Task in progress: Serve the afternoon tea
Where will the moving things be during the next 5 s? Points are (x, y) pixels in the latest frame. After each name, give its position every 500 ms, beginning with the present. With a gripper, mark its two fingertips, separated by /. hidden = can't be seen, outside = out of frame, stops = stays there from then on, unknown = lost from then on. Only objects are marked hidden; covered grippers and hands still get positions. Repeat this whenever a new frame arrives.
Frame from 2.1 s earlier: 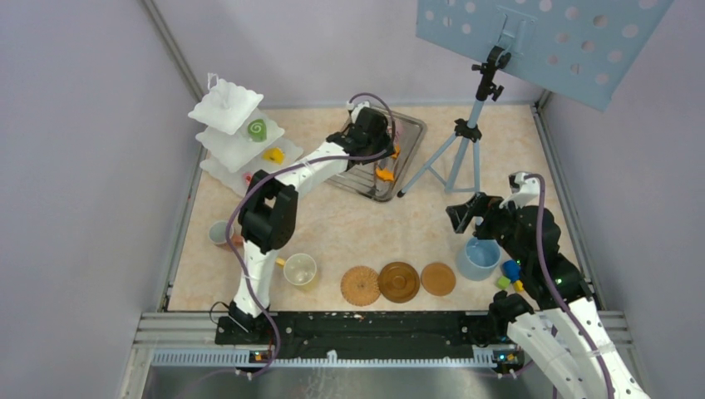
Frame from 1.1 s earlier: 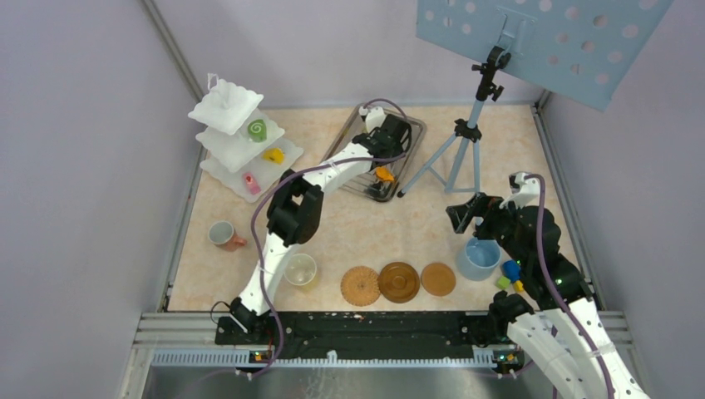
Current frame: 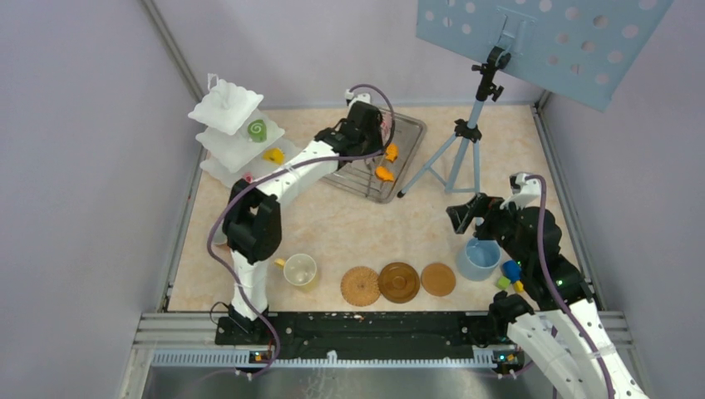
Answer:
pink-tipped tongs: (377, 141) (312, 164) (267, 168) (252, 170) (237, 168) (230, 167) (232, 166) (235, 165) (261, 165) (330, 166) (352, 134)
triangular cake slice: (384, 121) (326, 144) (280, 147) hidden hidden hidden hidden hidden hidden (229, 148) (229, 148)
robot's left gripper: (367, 149)/(381, 147) (302, 169)/(318, 170) (258, 182)/(274, 180) (249, 172)/(264, 168) (233, 175)/(247, 169) (226, 175)/(240, 168) (229, 175)/(245, 168) (228, 176)/(250, 167) (260, 179)/(279, 173) (321, 176)/(340, 178) (347, 135)/(363, 143)

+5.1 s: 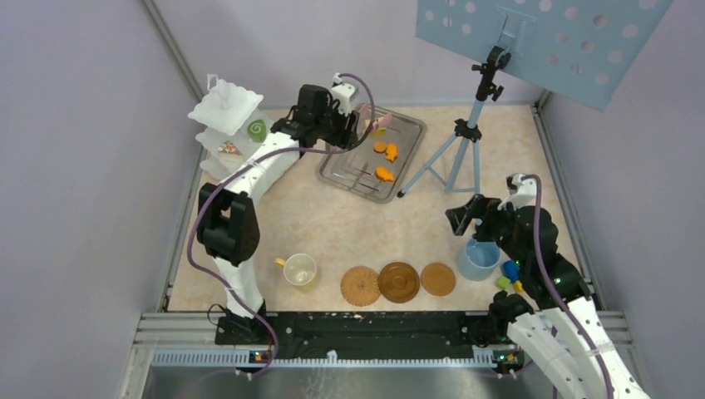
pink-tipped tongs: (356, 129) (358, 132) (358, 137) (357, 141) (357, 145) (344, 150) (300, 164) (279, 184) (273, 181) (272, 176) (271, 172)
robot's left gripper: (343, 132)/(358, 140) (344, 129)/(356, 140) (343, 139)/(355, 149) (342, 130)/(355, 141) (350, 145)/(355, 149) (334, 147)/(341, 150) (291, 184)/(299, 185) (274, 199)/(282, 198) (270, 195)/(277, 192) (268, 194)/(280, 189) (268, 187)/(285, 180)

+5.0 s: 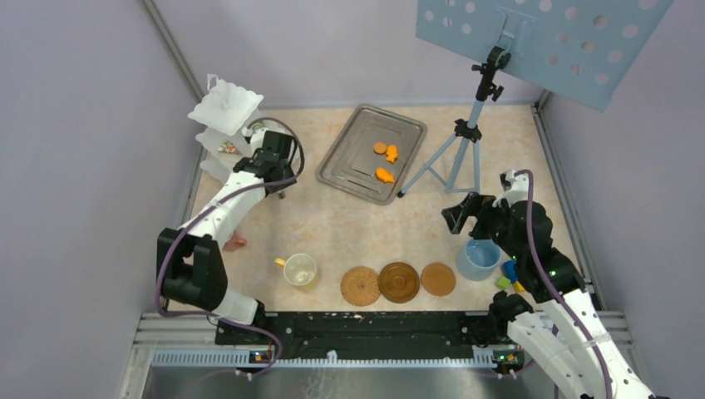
pink-tipped tongs: (271, 172) (322, 177) (374, 183) (380, 182) (377, 182) (376, 183) (373, 180) (370, 175) (372, 169) (373, 172) (329, 152)
robot's left gripper: (268, 188)/(285, 181) (282, 179)/(300, 175) (357, 187)/(374, 196) (365, 178)/(382, 187) (363, 186)/(377, 194) (362, 190)/(373, 196) (361, 184)/(371, 190) (357, 180)/(371, 185) (362, 181)/(378, 185) (365, 184)/(377, 186) (361, 177)/(372, 179)

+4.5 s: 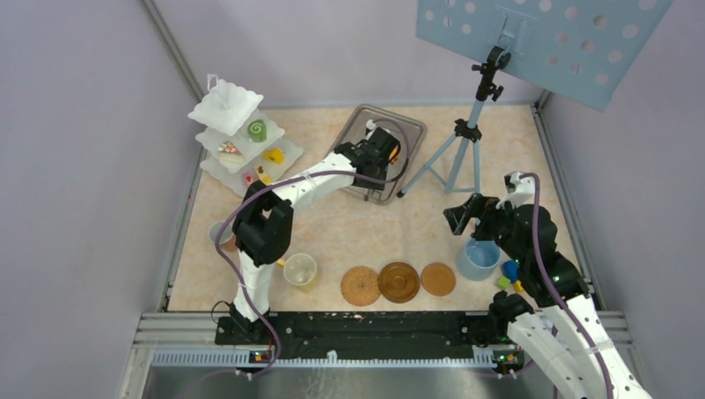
pink-tipped tongs: (373, 172) (326, 151) (278, 129) (246, 116) (247, 119) (258, 113) (294, 113) (345, 146) (370, 159) (376, 158) (382, 159)
robot's left gripper: (365, 184)/(377, 186) (359, 174)/(371, 176) (274, 110)/(288, 109) (241, 115)/(255, 112) (242, 128)/(256, 126) (243, 123)/(263, 119) (306, 126)/(324, 126) (363, 178)/(379, 181) (365, 174)/(380, 177) (371, 172)/(385, 175) (375, 170)/(387, 173)

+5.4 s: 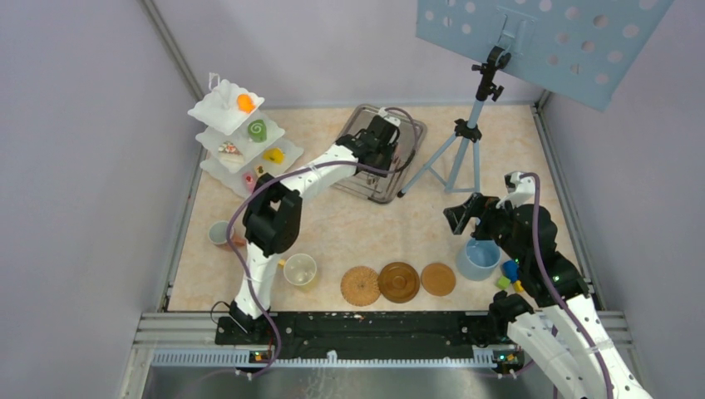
pink-tipped tongs: (382, 157) (361, 129) (282, 119) (241, 125) (246, 134) (242, 133) (234, 127) (231, 125) (231, 126) (238, 146) (249, 216)
orange fish-shaped pastry: hidden (377, 100) (293, 82) hidden hidden hidden hidden hidden hidden hidden hidden
robot's left gripper: (374, 168)/(385, 171) (354, 133)/(367, 136) (278, 126)/(294, 126) (238, 137)/(252, 134) (238, 152)/(252, 150) (228, 151)/(242, 147) (221, 146)/(235, 142) (216, 141)/(229, 137) (215, 139)/(233, 133) (215, 134)/(241, 126) (237, 149)/(265, 143)

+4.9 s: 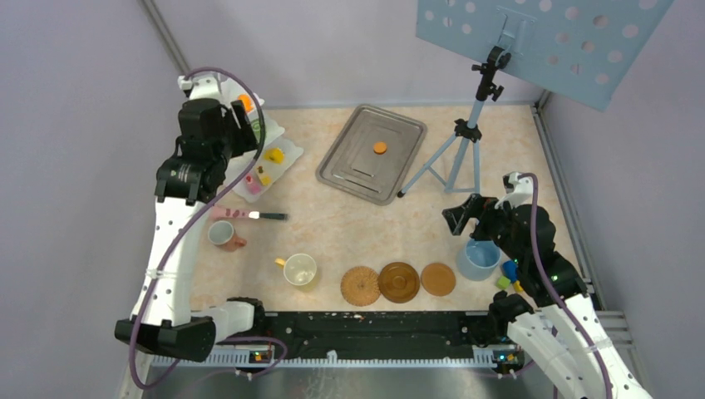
pink-tipped tongs: (249, 215) (248, 220) (248, 222) (248, 222) (247, 221) (234, 212) (204, 180) (239, 135) (335, 127) (366, 161) (365, 160)
robot's left gripper: (224, 139)/(251, 132) (254, 193)/(278, 184) (267, 236)/(286, 212) (264, 243)/(276, 219) (259, 233)/(267, 216) (247, 225)/(253, 213) (216, 202)/(222, 187) (211, 132)/(224, 123) (335, 150)/(351, 156) (350, 169)/(363, 176) (353, 171)/(365, 176)

